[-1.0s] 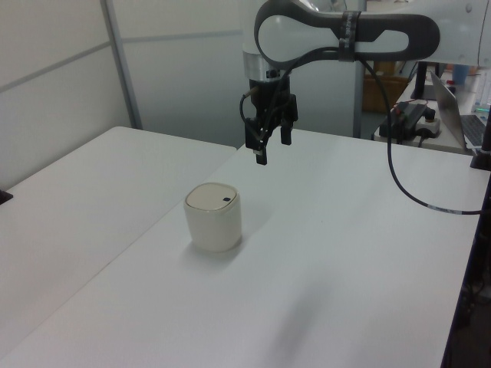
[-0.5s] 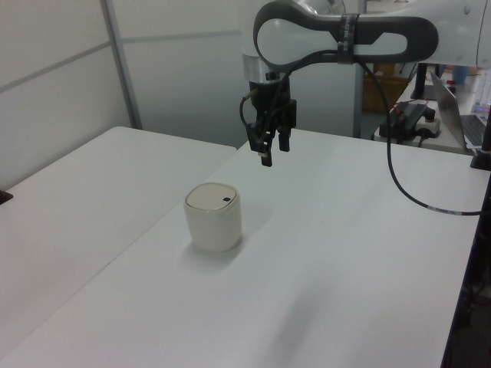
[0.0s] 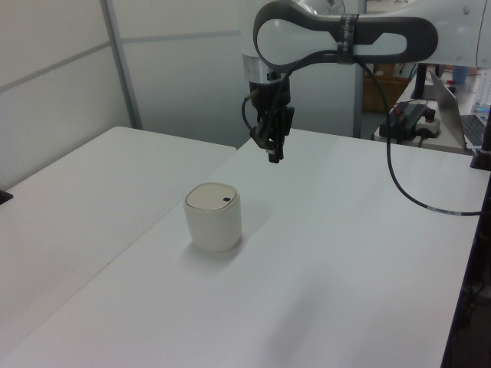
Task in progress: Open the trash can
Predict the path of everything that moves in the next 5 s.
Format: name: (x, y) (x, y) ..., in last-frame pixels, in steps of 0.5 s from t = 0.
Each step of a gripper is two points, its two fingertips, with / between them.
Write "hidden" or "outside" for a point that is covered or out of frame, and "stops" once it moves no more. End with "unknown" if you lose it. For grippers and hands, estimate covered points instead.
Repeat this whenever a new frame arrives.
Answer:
cream trash can lid: (211, 196) (211, 196) (211, 196) (211, 196) (211, 196) (211, 197) (210, 195) (205, 188) (195, 179) stops
gripper: (278, 158)/(274, 162) (265, 166)/(264, 166) (243, 168)/(242, 168) (224, 182)/(223, 182) (216, 194)/(216, 194) (223, 194)/(223, 194) (223, 196)/(223, 196) (224, 170)/(224, 170) (250, 156)/(249, 156) (264, 161)/(255, 169) (278, 146)/(257, 165)

